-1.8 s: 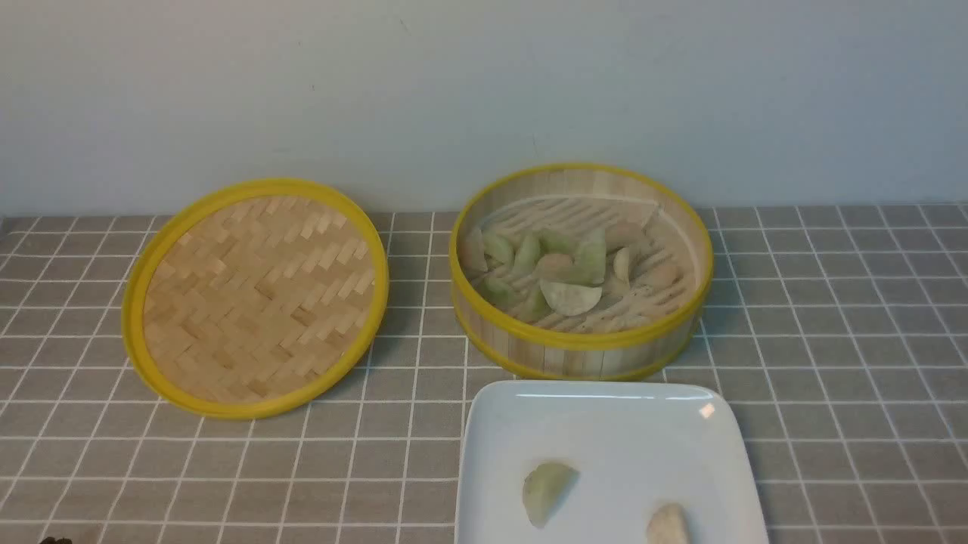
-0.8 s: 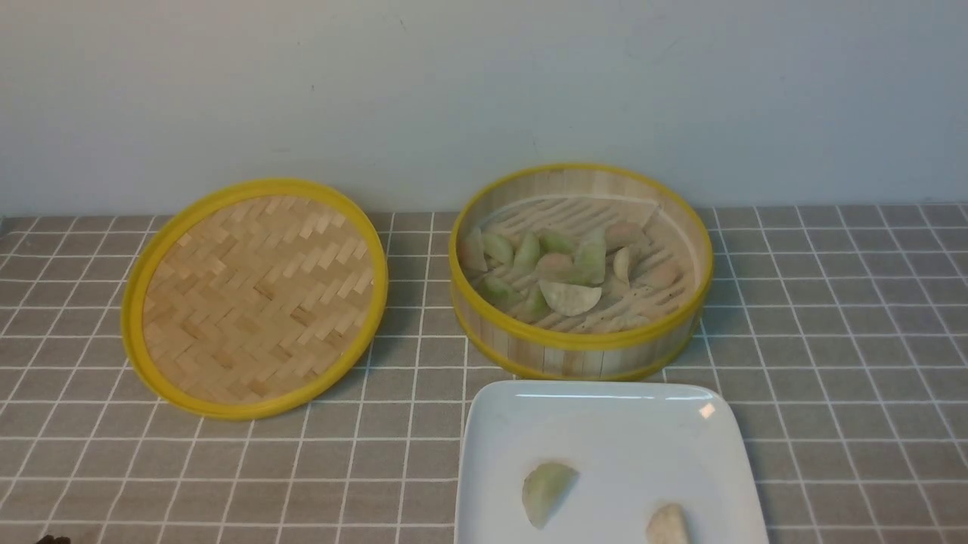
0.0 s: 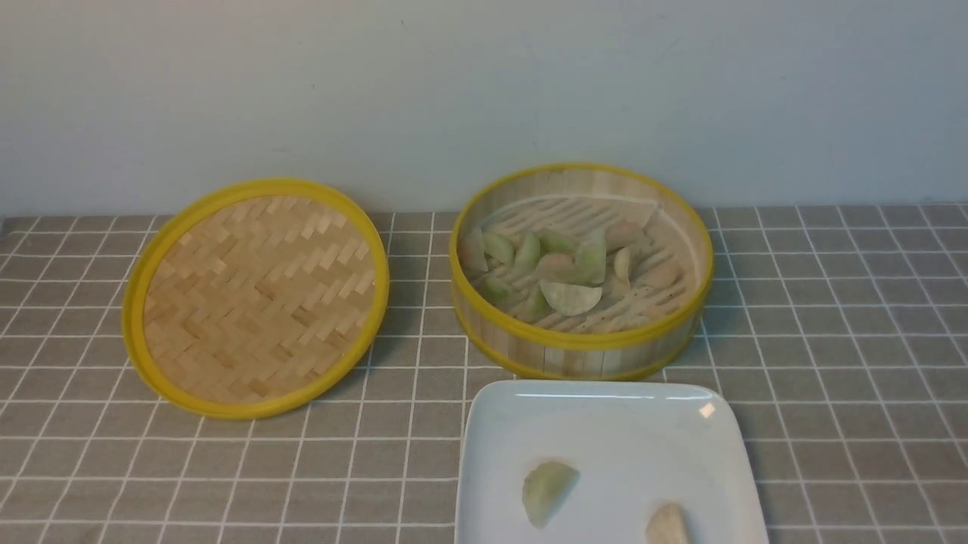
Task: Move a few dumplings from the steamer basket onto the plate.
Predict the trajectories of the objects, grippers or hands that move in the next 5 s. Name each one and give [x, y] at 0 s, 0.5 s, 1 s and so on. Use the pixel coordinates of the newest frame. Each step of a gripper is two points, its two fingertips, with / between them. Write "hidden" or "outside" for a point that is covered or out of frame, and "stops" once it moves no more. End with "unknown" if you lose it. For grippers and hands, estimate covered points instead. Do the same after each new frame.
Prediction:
small green dumpling: [531, 304] [531, 304] [531, 304] [531, 304] [531, 304] hidden hidden hidden [523, 440] stops
white half-moon dumpling: [570, 298] [570, 298] [570, 298] [570, 298] [570, 298] hidden hidden hidden hidden [546, 301] [546, 301]
robot's left gripper: outside [168, 298]/[168, 298] [412, 226]/[412, 226] [547, 269]/[567, 278] [522, 296]/[557, 317] [530, 305]/[560, 325] [524, 287]/[538, 295] [524, 287]/[542, 296] [513, 416]/[542, 434] [497, 333]/[505, 339] [364, 348]/[364, 348]
robot's right gripper: outside outside outside [936, 360]/[936, 360] [935, 358]/[935, 358] [935, 356]/[935, 356] [934, 355]/[934, 355] [927, 356]/[927, 356] [921, 343]/[921, 343] [824, 225]/[824, 225] [667, 244]/[690, 230]

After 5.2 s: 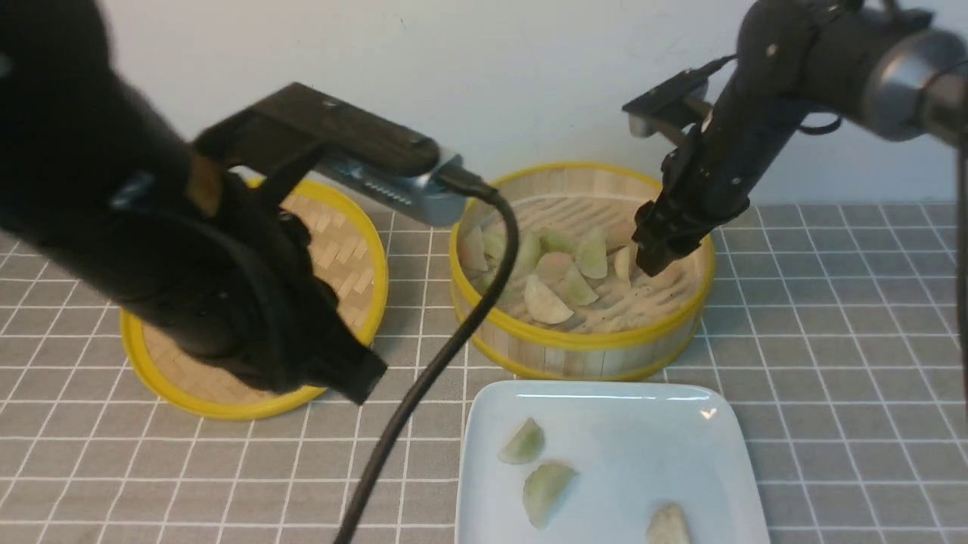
pink dumpling: [658, 277] hidden hidden hidden [610, 468] stops
pale cream dumpling: [622, 266] [622, 266] [622, 266] [622, 266] [622, 266] [622, 266] [624, 267] [635, 215] [661, 360] [659, 486] [653, 490]
robot's left gripper: [325, 368]/[325, 368] [268, 357]/[268, 357] [267, 357]/[267, 357] [268, 356]/[268, 356] [276, 345]/[276, 345] [275, 347]/[275, 347] [268, 358]/[268, 358] [268, 358]/[268, 358] [270, 356]/[270, 356] [277, 347]/[277, 347] [297, 315]/[297, 315]
robot's right gripper: [650, 264]/[680, 243] [645, 292]/[675, 269] [645, 256]/[673, 242] [619, 326]/[655, 315] [600, 453]/[661, 426] [637, 225]/[690, 214] [610, 262]/[655, 258] [618, 246]/[638, 245] [627, 389]/[650, 381] [638, 442]/[697, 416] [953, 191]/[954, 191]

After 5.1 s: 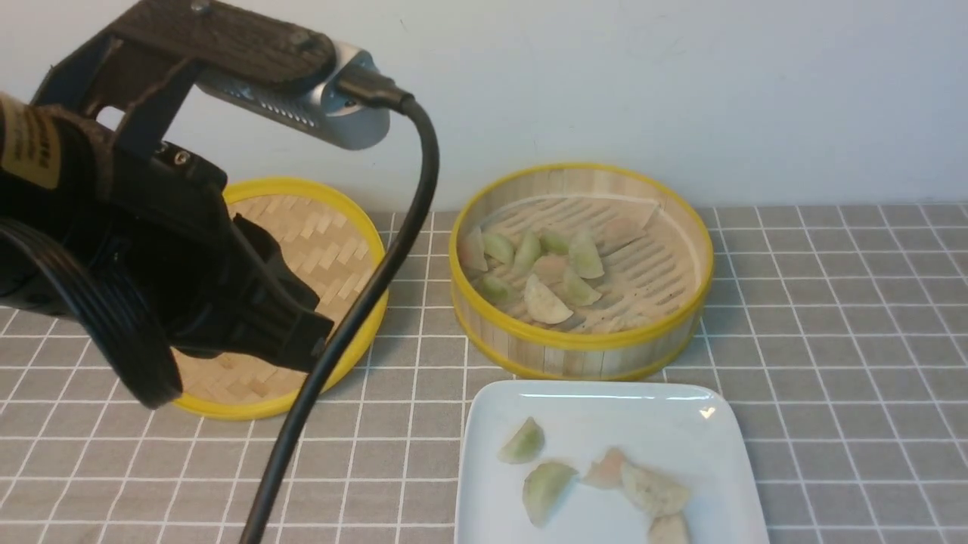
robot's left gripper: [298, 312]/[298, 312] [316, 298]/[316, 298] [217, 352]/[217, 352] [168, 366]/[168, 366] [46, 438]/[46, 438] outside stops

